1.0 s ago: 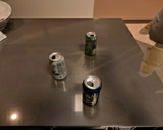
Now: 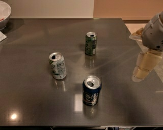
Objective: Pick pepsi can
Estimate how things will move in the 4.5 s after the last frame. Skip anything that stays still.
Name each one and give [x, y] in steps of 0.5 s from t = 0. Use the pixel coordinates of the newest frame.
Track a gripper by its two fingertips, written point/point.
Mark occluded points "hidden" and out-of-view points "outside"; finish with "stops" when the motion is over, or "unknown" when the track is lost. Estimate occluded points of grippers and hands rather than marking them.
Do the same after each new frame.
blue Pepsi can: [92, 91] [92, 91] [92, 91] [92, 91] [92, 91] [92, 91] [91, 91] [94, 87] [97, 84] [100, 77]
robot gripper: [130, 37]/[136, 80] [114, 45]/[123, 90] [104, 52]/[114, 98] [96, 58]/[108, 104] [92, 62]/[106, 109] [88, 67]/[101, 109] [86, 77]/[91, 101] [88, 73]/[93, 97] [90, 70]/[96, 92] [93, 62]/[98, 85]

